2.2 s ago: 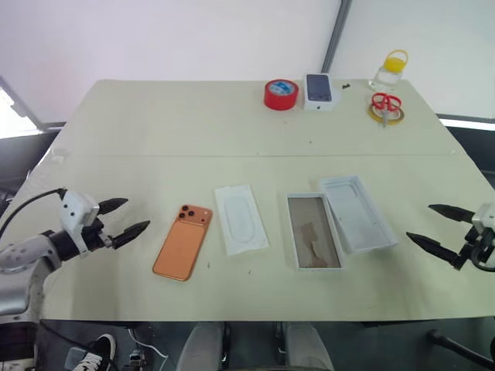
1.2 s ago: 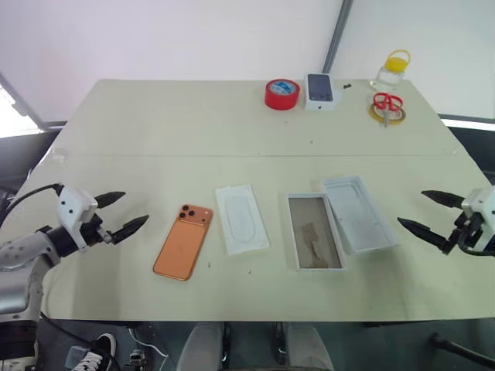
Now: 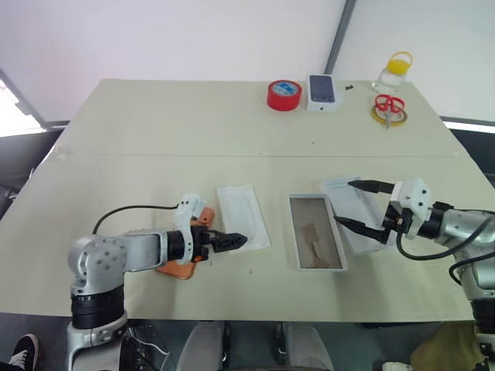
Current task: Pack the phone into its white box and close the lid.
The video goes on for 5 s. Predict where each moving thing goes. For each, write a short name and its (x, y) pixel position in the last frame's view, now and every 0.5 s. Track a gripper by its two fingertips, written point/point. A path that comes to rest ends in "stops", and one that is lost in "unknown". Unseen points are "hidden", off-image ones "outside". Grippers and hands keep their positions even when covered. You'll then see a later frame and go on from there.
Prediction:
white paper insert tray: (243, 219) (247, 217) (250, 214) (251, 198) (256, 179) (267, 190) (269, 200) (267, 201) (267, 202) (268, 204) (269, 206)
white box base: (315, 231) (315, 231) (315, 231) (311, 226) (290, 214) (271, 207) stops
left gripper: (247, 239)/(244, 242) (246, 223)/(242, 228) (238, 220)/(234, 225) (238, 204)/(235, 208) (243, 187)/(240, 191) (253, 198)/(250, 201) (261, 201)/(258, 204) (260, 197)/(257, 201) (220, 195)/(224, 201) (175, 188)/(190, 197) (172, 193)/(187, 204)
right gripper: (347, 182)/(334, 217) (347, 189)/(334, 224) (332, 226)/(327, 259) (309, 259)/(311, 277) (290, 238)/(290, 251) (295, 209)/(291, 233) (313, 189)/(305, 211) (280, 185)/(275, 198) (256, 194)/(257, 196) (261, 202)/(261, 205) (268, 202)/(269, 205)

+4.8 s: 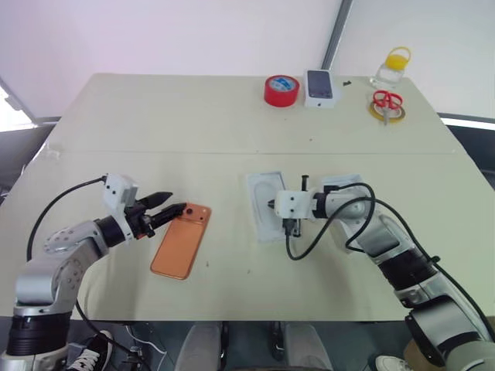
orange phone: (183, 242) (182, 242) (178, 243) (178, 243) (182, 243) (183, 239) (183, 236) (183, 235) (177, 222) (185, 214) (186, 216)
left gripper: (173, 193)/(187, 204) (168, 197)/(182, 207) (158, 208)/(171, 214) (158, 225)/(164, 228) (176, 239)/(170, 240) (191, 239)/(183, 242) (196, 237)/(189, 242) (193, 238)/(186, 243) (186, 223)/(181, 228) (193, 215)/(188, 220) (193, 216)/(189, 222)
right gripper: (268, 202)/(268, 205) (262, 199)/(263, 201) (246, 191)/(247, 193) (222, 211)/(223, 212) (206, 237)/(207, 239) (203, 239)/(204, 241) (203, 237)/(203, 239) (203, 236)/(203, 238) (198, 207)/(199, 210) (272, 230)/(273, 250) (269, 240)/(270, 250)

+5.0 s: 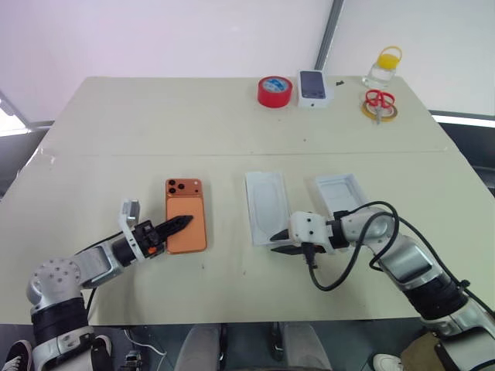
orange phone: (186, 216) (186, 208) (186, 199) (187, 200) (188, 201) (199, 200) (216, 202) (234, 205) (235, 207) (234, 208) (239, 208)
white paper insert tray: (268, 208) (254, 204) (236, 199) (236, 202) (235, 206) (235, 207) (235, 207) (235, 207) (235, 207) hidden hidden
white box base: (268, 209) (254, 206) (236, 201) (236, 205) (236, 208) (236, 209) (236, 209) (236, 209) (236, 209) (236, 209) (240, 210)
left gripper: (193, 216)/(189, 222) (193, 209)/(189, 215) (193, 200)/(189, 206) (194, 201)/(190, 206) (195, 201)/(191, 207) (207, 200)/(202, 206) (226, 199)/(221, 204) (242, 200)/(237, 206) (230, 204)/(225, 208) (196, 188)/(192, 192) (210, 206)/(207, 208)
right gripper: (269, 240)/(270, 250) (254, 236)/(253, 241) (234, 228)/(233, 235) (230, 226)/(230, 231) (226, 224)/(226, 227) (233, 208)/(233, 210) (257, 201)/(257, 203) (273, 195)/(273, 197) (269, 194)/(269, 197) (266, 198)/(267, 200) (268, 204)/(268, 207)

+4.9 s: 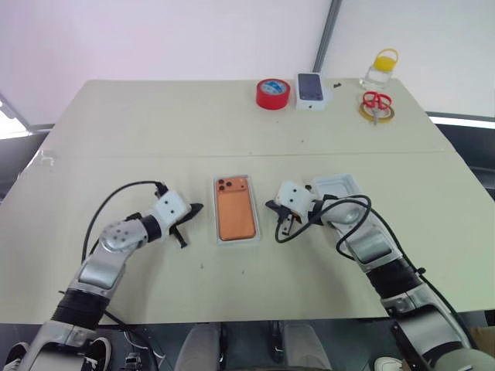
orange phone: (235, 208) (257, 210) (298, 216) (301, 216) (302, 216) (304, 216) (302, 215) (299, 215) stops
white box base: (236, 209) (258, 213) (299, 219) (303, 219) (304, 220) (305, 220) (303, 218) (301, 217) stops
white box lid with orange phone picture: (350, 212) (360, 216) (365, 219) (368, 218) (372, 216) (381, 215) (383, 212) (380, 211) (380, 211) (376, 210) (368, 208)
left gripper: (203, 205)/(200, 207) (236, 209)/(234, 213) (275, 216)/(273, 218) (272, 213)/(270, 215) (254, 203)/(252, 206) (232, 194)/(237, 205) (222, 193)/(229, 222) (223, 201)/(231, 237) (225, 205)/(235, 242) (226, 205)/(237, 241) (228, 204)/(239, 239)
right gripper: (265, 202)/(265, 205) (278, 212)/(278, 214) (318, 219)/(319, 222) (326, 221)/(327, 224) (333, 197)/(333, 199) (345, 194)/(338, 208) (354, 196)/(340, 213) (354, 211)/(345, 220) (353, 215)/(349, 218) (350, 213)/(346, 211) (345, 212)/(341, 208)

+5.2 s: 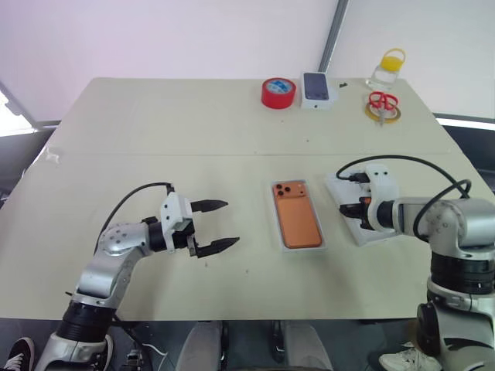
white box lid with orange phone picture: (364, 206) (340, 170) (287, 173) (259, 211) (259, 213) (268, 206) (279, 206) (289, 208) (297, 211) (303, 213) (305, 215)
left gripper: (229, 203)/(240, 238) (229, 199)/(241, 232) (226, 188)/(241, 219) (230, 190)/(242, 215) (244, 209)/(249, 220) (256, 199)/(256, 202) (263, 204)/(263, 206) (267, 204)/(266, 206) (270, 204)/(270, 207) (275, 209)/(275, 211) (276, 208)/(276, 211)
right gripper: (343, 212)/(340, 207) (323, 172)/(321, 169) (279, 176)/(277, 172) (254, 214)/(251, 211) (254, 207)/(251, 204) (264, 197)/(261, 194) (284, 196)/(282, 193) (303, 197)/(301, 195) (319, 200)/(318, 199) (324, 208)/(323, 206) (329, 209)/(328, 207)

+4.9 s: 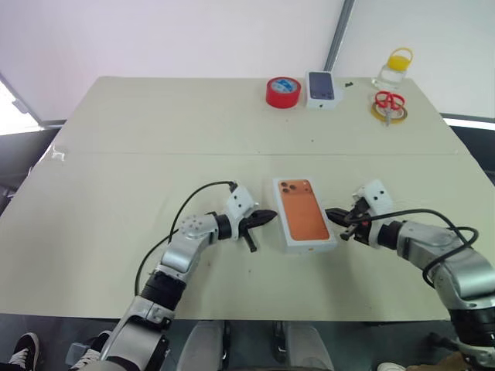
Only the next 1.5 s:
left gripper: (277, 213)/(277, 215) (271, 192)/(271, 194) (292, 195)/(291, 197) (271, 180)/(284, 198)
right gripper: (326, 213)/(325, 210) (341, 196)/(340, 193) (316, 232)/(315, 233) (326, 204)/(312, 223)

